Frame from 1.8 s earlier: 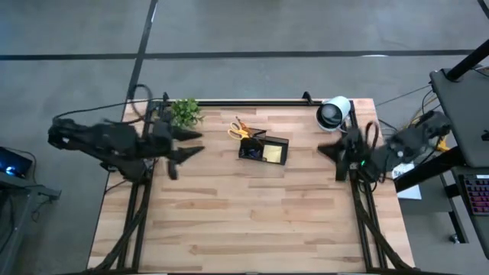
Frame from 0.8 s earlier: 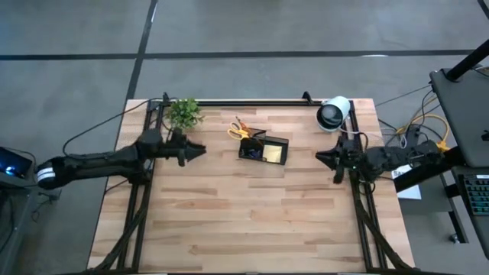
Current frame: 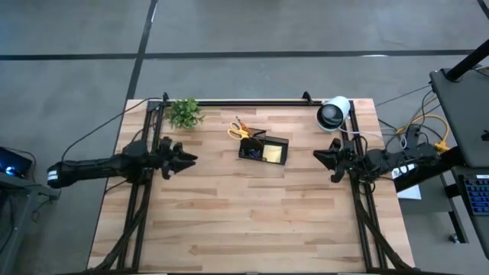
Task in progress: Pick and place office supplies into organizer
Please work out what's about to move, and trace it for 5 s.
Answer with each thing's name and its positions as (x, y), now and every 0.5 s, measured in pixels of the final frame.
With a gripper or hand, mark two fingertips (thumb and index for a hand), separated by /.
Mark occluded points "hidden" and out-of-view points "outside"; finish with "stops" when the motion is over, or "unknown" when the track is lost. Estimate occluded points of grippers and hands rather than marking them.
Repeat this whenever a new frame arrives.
hand on the right: outside outside outside (348, 182)/(366, 168) (357, 191)/(374, 180) (348, 191)/(362, 182) (321, 191)/(332, 180) (300, 203)/(306, 190) outside outside outside
robot's left gripper: (196, 157)/(193, 161) (187, 150)/(182, 155) (192, 152)/(188, 157) (192, 153)/(188, 158) (189, 153)/(186, 158) (189, 153)/(186, 158) (192, 155)/(189, 159) (189, 153)/(186, 157) (187, 151)/(183, 156) (190, 152)/(189, 161) (191, 152)/(191, 161)

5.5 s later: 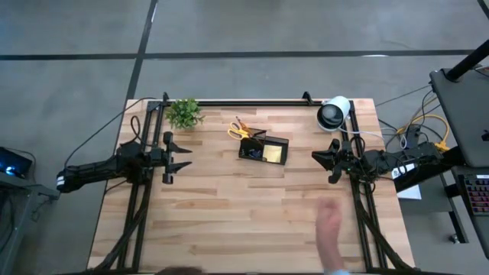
white desk lamp: (333, 114) (333, 114) (333, 114) (333, 114) (333, 114) (333, 114) (333, 114) (333, 114) (362, 93) (445, 121) (440, 175)
hand on the left: outside outside (165, 273)/(158, 268) (172, 273)/(168, 261) (167, 273)/(162, 266) (165, 273)/(160, 269) (170, 273)/(162, 259) outside (194, 269)/(186, 263) (195, 265)/(186, 255) (185, 267)/(178, 256)
hand on the right: (318, 212)/(322, 199) outside outside outside outside outside (334, 256)/(353, 229) (331, 139)/(330, 122) (358, 95)/(350, 84) (432, 120)/(449, 104) (436, 164)/(435, 150)
robot's right gripper: (311, 154)/(311, 153) (311, 154)/(311, 153) (310, 155)/(310, 154) (311, 169)/(311, 167) (307, 161)/(307, 159) stops

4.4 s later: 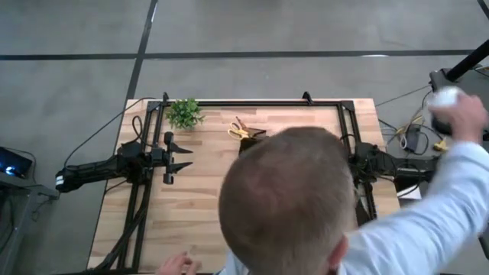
white desk lamp: (446, 110) (441, 164) (397, 213) (338, 237) (341, 237) (341, 237) (341, 237) (341, 237) (341, 237) (341, 237) hidden
small green plant: (184, 114) (184, 114) (184, 114) (184, 114) (184, 114) (184, 114) (184, 114) (206, 108) (236, 105) (257, 106) (257, 106)
black mesh organizer: (263, 147) (263, 147) (263, 147) (263, 147) (261, 149) (257, 160) (259, 163) hidden hidden hidden (282, 161)
yellow scissors: (241, 134) (241, 134) (241, 134) (241, 134) (239, 134) (231, 146) (218, 175) hidden hidden hidden (214, 181)
yellow sticky note pad: hidden hidden (272, 154) (272, 154) (270, 156) (265, 160) hidden hidden hidden hidden (247, 218)
orange pencil: (245, 128) (245, 128) (245, 128) (245, 128) (243, 129) (236, 142) hidden hidden hidden hidden (227, 181)
orange pencil: (247, 130) (247, 130) (247, 130) (247, 130) (245, 131) (237, 144) hidden hidden hidden hidden hidden
black pen: (256, 134) (256, 134) (256, 134) (256, 134) (254, 136) (246, 148) (232, 166) hidden hidden hidden (229, 166)
small blue sharpener: hidden hidden (254, 152) (254, 152) (254, 152) hidden hidden hidden hidden hidden (265, 184)
hand on the left: (196, 264)/(188, 255) (187, 266)/(179, 256) (182, 267)/(174, 256) outside outside outside (183, 112)/(180, 100) (200, 110)/(200, 99) (237, 125)/(240, 113) (274, 146)/(277, 132) (311, 169)/(311, 152)
hand on the right: (432, 111)/(452, 95) (436, 155)/(438, 141) (397, 203)/(387, 190) (330, 232)/(320, 216) (306, 204)/(300, 188) (265, 167)/(268, 154) (260, 178)/(264, 163) (282, 200)/(285, 181) outside outside outside

